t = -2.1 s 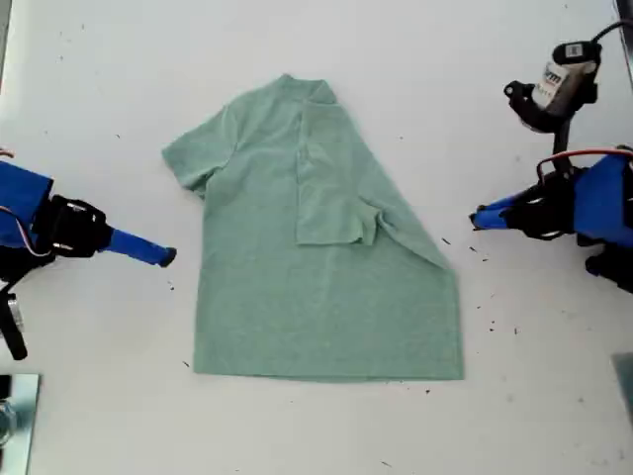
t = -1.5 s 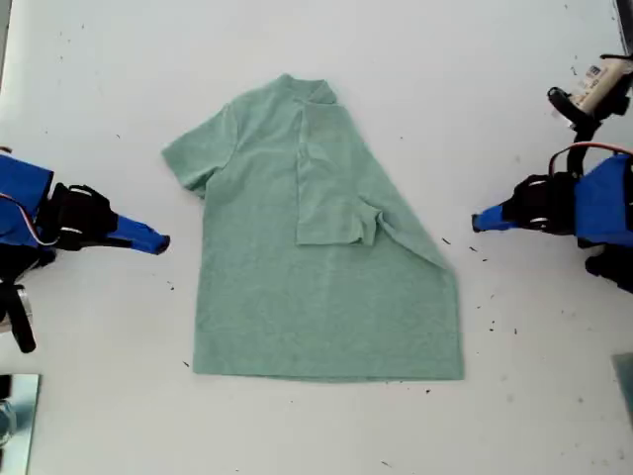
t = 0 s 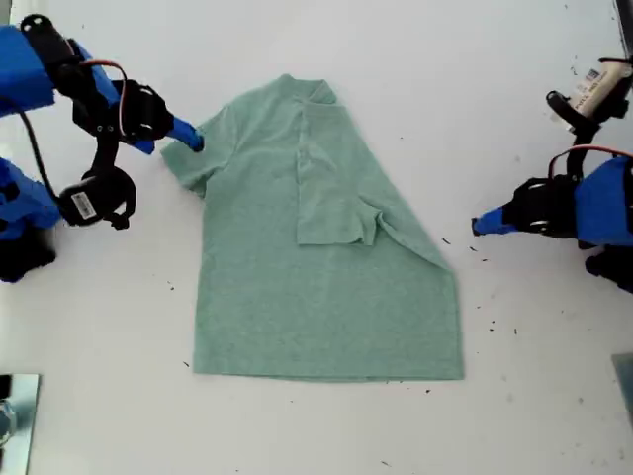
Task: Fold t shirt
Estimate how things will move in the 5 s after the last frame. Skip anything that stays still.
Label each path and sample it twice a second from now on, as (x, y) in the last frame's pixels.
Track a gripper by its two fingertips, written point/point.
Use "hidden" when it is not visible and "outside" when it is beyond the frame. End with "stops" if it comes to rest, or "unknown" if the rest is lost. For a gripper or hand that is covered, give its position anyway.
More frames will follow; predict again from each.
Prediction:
green t-shirt: (309, 249) (301, 247) (304, 246) (316, 256) (316, 257) (316, 257) (316, 257) (316, 257) (316, 257) (319, 257) (323, 256)
robot's left gripper: (177, 151)/(145, 151) (189, 154)/(187, 154) (245, 114)/(245, 114) (322, 192)/(321, 192) (319, 142)/(294, 132) (205, 203)/(198, 202) (171, 240)/(171, 240) stops
robot's right gripper: (482, 230)/(479, 230) (482, 230)/(479, 230) (482, 229)/(479, 229) (482, 229)/(479, 229) (482, 229)/(479, 229) (482, 229)/(479, 229) (496, 225)/(493, 225) (474, 250)/(457, 257) (479, 286)/(441, 298) (449, 307)/(444, 309) (463, 288)/(462, 288)

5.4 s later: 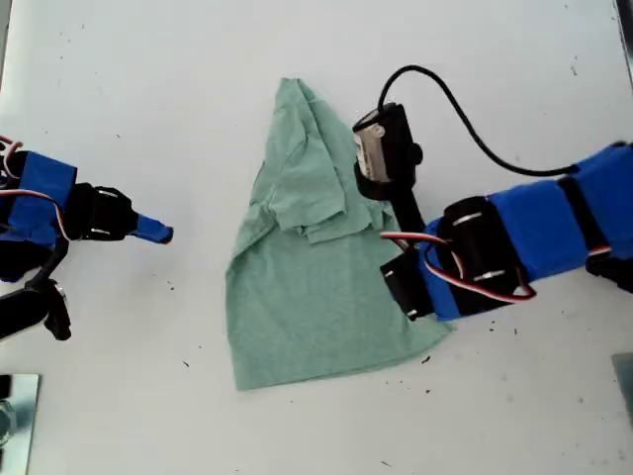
green t-shirt: (325, 255) (318, 253) (318, 252) (318, 252) (318, 252) (318, 252) (318, 252) (318, 252) (315, 249) (325, 243) (330, 240)
robot's left gripper: (174, 238)/(174, 238) (174, 238)/(174, 238) (174, 238)/(174, 238) (174, 238)/(174, 238) (172, 247)/(172, 247) (205, 324)/(186, 315) (220, 332)/(191, 322) (241, 350)/(240, 350) (241, 331)/(241, 331) (270, 325)/(270, 325) (332, 344)/(331, 344)
robot's right gripper: (403, 289)/(402, 289) (366, 292)/(364, 293) (383, 290)/(348, 305) (482, 244)/(479, 246) (496, 230)/(494, 230) (490, 228)/(487, 229) stops

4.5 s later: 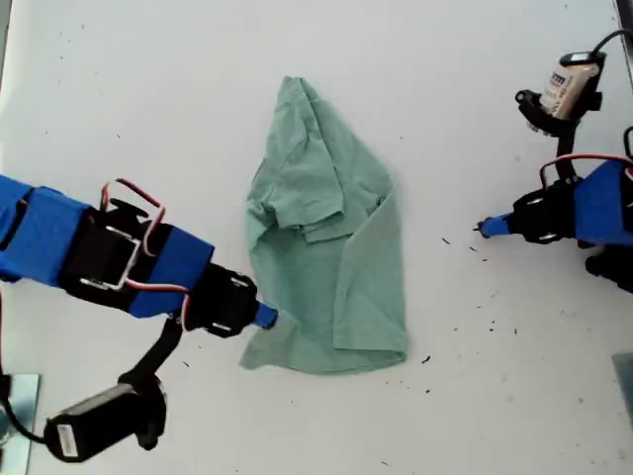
green t-shirt: (325, 242) (330, 240) (334, 237) (334, 237) (334, 237) (334, 237) (334, 237) (335, 239) (334, 249) (332, 288) (323, 275)
robot's left gripper: (276, 327)/(276, 327) (335, 342)/(335, 342) (360, 326)/(339, 315) (280, 282)/(274, 279) (157, 269)/(156, 269) (218, 296)/(202, 292) (298, 343)/(273, 330) (309, 349)/(286, 337) (311, 362)/(310, 361) (304, 404)/(303, 403) (311, 362)/(310, 361)
robot's right gripper: (489, 226)/(487, 227) (489, 226)/(487, 227) (489, 226)/(487, 227) (489, 226)/(487, 227) (489, 226)/(487, 227) (484, 235)/(476, 240) (412, 287)/(386, 308) (394, 318)/(371, 336) (387, 341)/(386, 343) (407, 363)/(405, 364) (363, 298)/(362, 299)

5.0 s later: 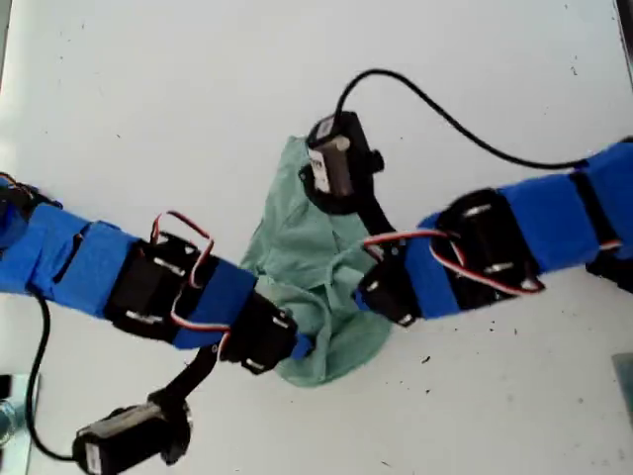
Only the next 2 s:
green t-shirt: (323, 275) (326, 219) (324, 203) stops
robot's left gripper: (311, 362)/(310, 361) (321, 198)/(302, 193) (222, 132)/(197, 138) (177, 189)/(170, 192) (173, 242)/(167, 242)
robot's right gripper: (363, 298)/(362, 299) (351, 173)/(334, 183) (436, 85)/(403, 82) (492, 157)/(474, 156) (488, 195)/(473, 194)

